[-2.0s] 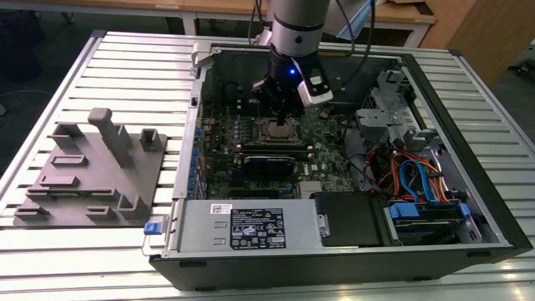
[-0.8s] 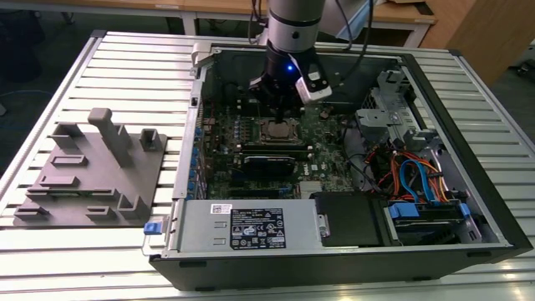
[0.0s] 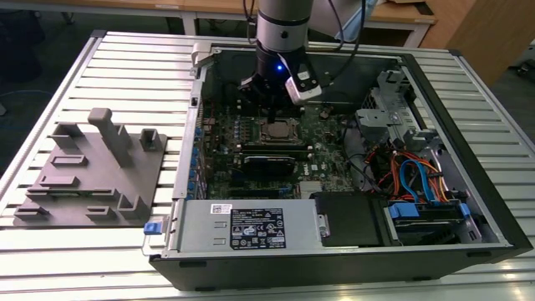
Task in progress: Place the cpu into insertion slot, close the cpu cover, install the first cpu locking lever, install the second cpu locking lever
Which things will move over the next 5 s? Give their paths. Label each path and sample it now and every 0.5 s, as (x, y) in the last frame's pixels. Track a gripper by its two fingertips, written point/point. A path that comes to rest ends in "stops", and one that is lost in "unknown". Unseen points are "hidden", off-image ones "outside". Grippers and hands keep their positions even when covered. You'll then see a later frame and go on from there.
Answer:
gripper: (269, 125)/(269, 125) (265, 125)/(265, 125) (263, 125)/(263, 125) (263, 125)/(263, 125) (263, 125)/(263, 125) (261, 125)/(261, 125) (256, 125)/(256, 125) (256, 124)/(256, 124) (255, 120)/(255, 120) (252, 118)/(252, 118) (251, 114)/(251, 114)

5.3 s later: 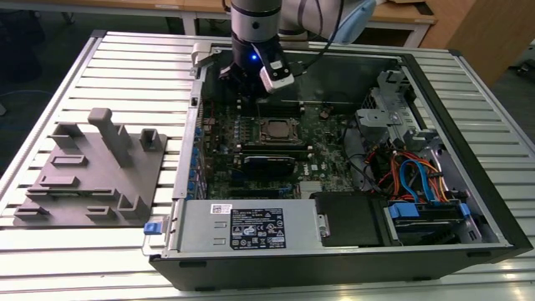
metal cpu locking lever: (258, 109) (258, 109) (259, 108) (259, 108) (261, 107) (264, 107) (274, 110) stops
gripper: (252, 113)/(252, 113) (252, 110)/(252, 110) (253, 108)/(252, 108) (253, 108)/(253, 108) (256, 108)/(256, 108) (259, 108)/(258, 108) (262, 108)/(262, 108) (264, 108)/(264, 108) stops

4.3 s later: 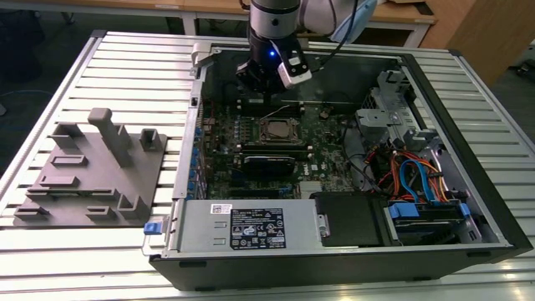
gripper: (266, 109)/(266, 109) (267, 109)/(267, 109) (267, 111)/(267, 111) (270, 112)/(270, 112) (271, 112)/(271, 112) (273, 112)/(273, 112) (274, 113)/(274, 113) stops

